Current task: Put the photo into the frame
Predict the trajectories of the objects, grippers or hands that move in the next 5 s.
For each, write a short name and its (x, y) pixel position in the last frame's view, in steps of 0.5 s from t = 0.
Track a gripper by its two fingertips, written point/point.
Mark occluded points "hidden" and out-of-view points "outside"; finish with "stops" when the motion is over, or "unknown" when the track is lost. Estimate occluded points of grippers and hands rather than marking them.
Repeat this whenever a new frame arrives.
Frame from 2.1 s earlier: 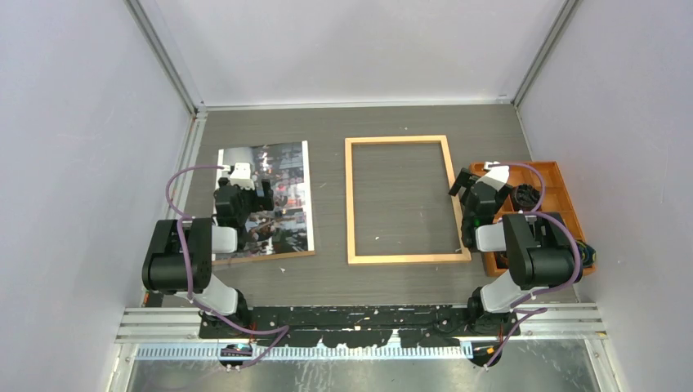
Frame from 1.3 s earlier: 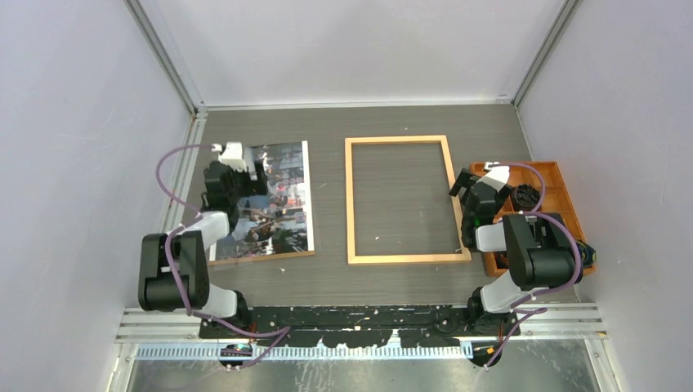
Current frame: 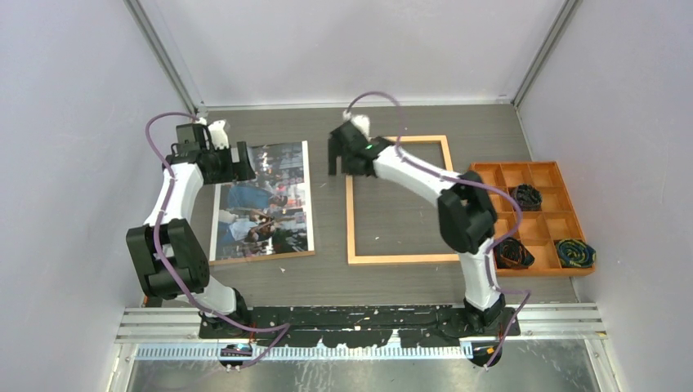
wooden picture frame: (402, 197) (402, 197) (401, 197) (390, 202) (351, 187) (317, 175) (320, 168) (341, 165) (361, 164) (375, 171) (375, 184)
robot's left gripper: (227, 179)/(254, 175) (230, 184)/(256, 180) (230, 186)/(258, 182) (231, 189)/(259, 187) (231, 190)/(259, 189) (231, 190)/(259, 188) (239, 189)/(267, 188) (251, 183)/(279, 187) (260, 178)/(288, 184) (259, 180)/(287, 186) (256, 190)/(284, 199)
robot's right gripper: (338, 169)/(367, 169) (343, 189)/(367, 188) (343, 198)/(355, 198) (337, 198)/(342, 198) (302, 164)/(308, 167) (282, 145)/(286, 149) (314, 126)/(315, 131) (345, 122)/(350, 134) (373, 127)/(382, 141) (388, 142)/(401, 153) (399, 182)/(410, 188)

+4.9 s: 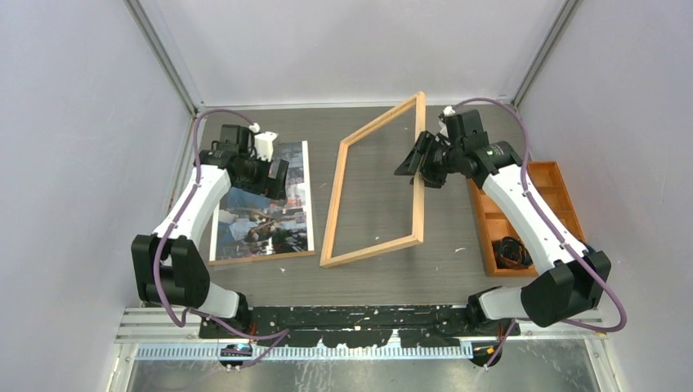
wooden picture frame: (376, 182) (369, 192) (367, 194) (366, 203) (366, 204) (368, 204) (374, 203) stops
robot's left gripper: (257, 188)/(285, 196) (254, 198)/(281, 207) (253, 198)/(280, 208) (253, 198)/(279, 209) (252, 200)/(278, 211) (226, 199)/(254, 206) (260, 210)/(284, 225) (230, 194)/(258, 203) (175, 205)/(207, 203) (163, 214)/(196, 212) (170, 209)/(201, 206)
robot's right gripper: (397, 173)/(410, 181) (404, 200)/(411, 203) (411, 209)/(418, 211) (414, 226)/(422, 227) (411, 208)/(433, 211) (368, 203)/(392, 205) (406, 209)/(427, 215) (361, 190)/(385, 193) (328, 199)/(356, 200) (296, 172)/(326, 171) (301, 165)/(329, 166)

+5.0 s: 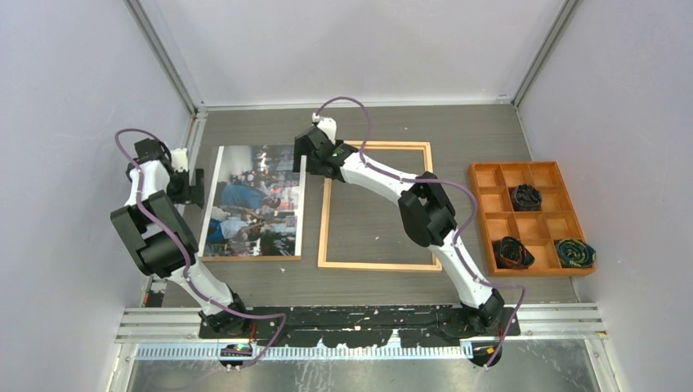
robot's left gripper: (171, 209)/(202, 206) (167, 209)/(198, 206) (159, 210)/(190, 206) (168, 205)/(199, 203) (178, 201)/(209, 202) (187, 205)/(216, 203) (193, 209)/(221, 207) (193, 209)/(221, 207) (196, 207)/(223, 206) (199, 206)/(226, 206) (188, 203)/(216, 203)
robot's right gripper: (301, 165)/(329, 166) (295, 166)/(322, 171) (290, 182)/(317, 186) (289, 180)/(315, 187) (283, 182)/(308, 189) (289, 180)/(312, 188) (285, 189)/(310, 194) (292, 212)/(318, 215) (288, 229)/(311, 232) (281, 229)/(304, 233) (291, 232)/(315, 235)

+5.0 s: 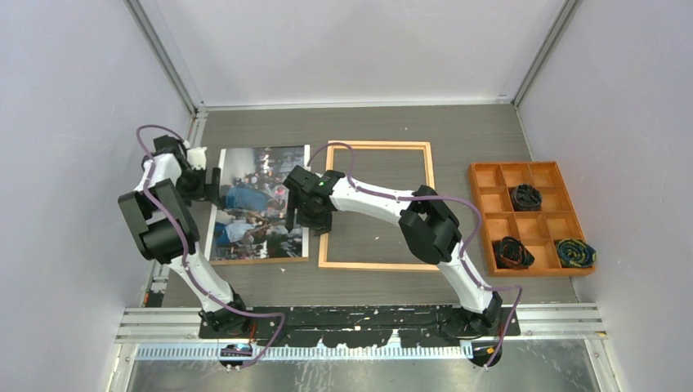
robot's left gripper: (191, 205)/(218, 204) (181, 220)/(210, 220) (171, 219)/(201, 220) (171, 228)/(201, 228) (175, 228)/(204, 229) (179, 228)/(209, 230) stops
robot's right gripper: (290, 232)/(315, 234) (294, 232)/(319, 234) (299, 235)/(324, 236) (291, 233)/(316, 235) (291, 238)/(315, 242) (288, 238)/(311, 243) (284, 238)/(308, 241) (280, 238)/(303, 242) (269, 230)/(288, 239) (272, 230)/(292, 239) (285, 237)/(294, 241)

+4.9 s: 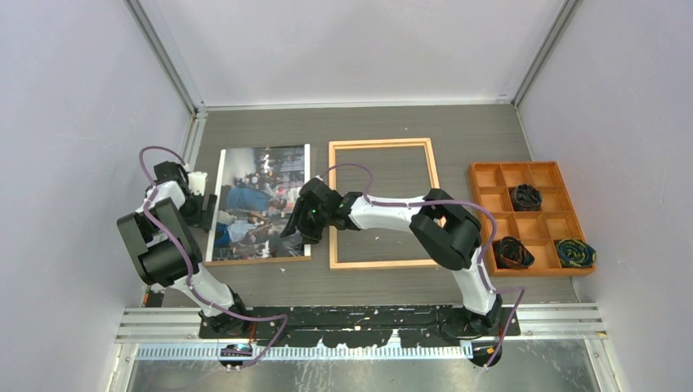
wooden picture frame: (386, 200) (386, 200) (386, 200) (386, 200) (386, 200) (386, 200) (383, 200) (368, 214) (361, 220) stops
photo on backing board: (262, 203) (264, 203) (264, 203) (259, 202) (255, 202) (239, 202) stops
clear plastic sheet: (261, 199) (263, 186) (355, 176) (366, 182) (375, 188) (376, 190) (377, 188) (377, 190) (368, 193) (364, 187) (361, 178)
robot's left gripper: (180, 227)/(209, 230) (177, 213)/(208, 216) (241, 186)/(268, 198) (299, 180)/(321, 197) (288, 177)/(309, 197) (276, 186)/(299, 205) (320, 195)/(337, 206) (317, 201)/(323, 204) (301, 205)/(317, 213) (288, 216)/(299, 221) (293, 221)/(301, 225)
robot's right gripper: (282, 237)/(294, 242) (291, 220)/(291, 220) (383, 185)/(383, 185) (416, 218)/(416, 218) (408, 224)/(408, 224) (402, 225)/(402, 225) (409, 224)/(409, 224) (408, 225)/(408, 225) (398, 225)/(398, 225) (393, 216)/(393, 216) (391, 201)/(391, 201)

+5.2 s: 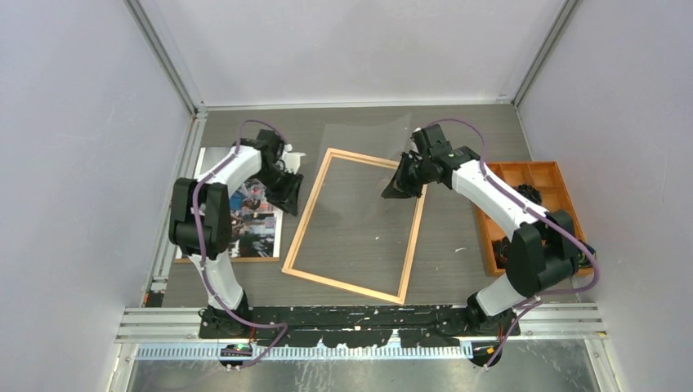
clear plastic sheet: (358, 175) (353, 199) (351, 212) (360, 221) stops
robot's left gripper: (289, 212)/(296, 213) (274, 205)/(282, 207) (270, 212)/(278, 215) (274, 212)/(282, 216) (272, 213)/(280, 217) (260, 204)/(268, 208) (267, 209)/(275, 213) stops
robot's right gripper: (384, 196)/(384, 196) (377, 215)/(377, 215) (367, 238)/(370, 240) (370, 240)/(394, 252) (372, 203)/(397, 215) (370, 173)/(391, 184) (363, 163)/(381, 175) (363, 162)/(373, 178) (368, 169)/(373, 179) (369, 187)/(372, 192) (367, 199)/(368, 201)

